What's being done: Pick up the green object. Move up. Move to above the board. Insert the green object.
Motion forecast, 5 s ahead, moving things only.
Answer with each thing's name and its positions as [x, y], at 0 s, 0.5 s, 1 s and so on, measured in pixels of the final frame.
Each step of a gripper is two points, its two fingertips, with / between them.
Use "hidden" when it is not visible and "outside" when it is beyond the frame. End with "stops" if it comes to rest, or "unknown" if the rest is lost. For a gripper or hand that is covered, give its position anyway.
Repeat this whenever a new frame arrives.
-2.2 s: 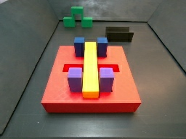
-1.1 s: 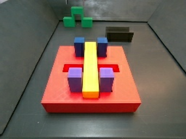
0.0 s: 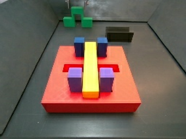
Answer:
green arch-shaped block: [78, 17] [78, 17] [78, 17] [77, 17] [76, 17] [76, 17] [76, 16] [76, 12] hidden hidden hidden
gripper: [85, 9]/[70, 8] [84, 12]/[69, 10] [84, 15]/[69, 13] [84, 15]/[69, 13] [80, 14]/[73, 13] [79, 14]/[72, 13] [79, 14]/[73, 13] [80, 9]/[73, 8] outside outside outside

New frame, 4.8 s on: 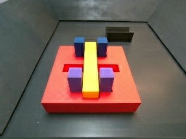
green arch-shaped block: hidden hidden hidden [94, 1] [89, 17] [88, 33] [91, 43] [90, 46] [90, 50] [91, 53] [92, 55]
gripper: outside outside outside outside [97, 11]/[80, 10] [96, 30]/[80, 29] [98, 38]/[83, 38] [98, 41]/[83, 41] [97, 47]/[83, 47] [97, 49]/[83, 49] [100, 51]/[86, 50]

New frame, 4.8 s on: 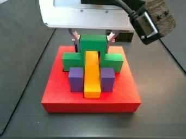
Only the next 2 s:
green arch-shaped block: [93, 55] [91, 55] [91, 55] [92, 55] [91, 61]
gripper: [100, 51]/[86, 50] [98, 51]/[84, 50] [97, 51]/[83, 50] [99, 51]/[85, 51] [98, 58]/[84, 57]

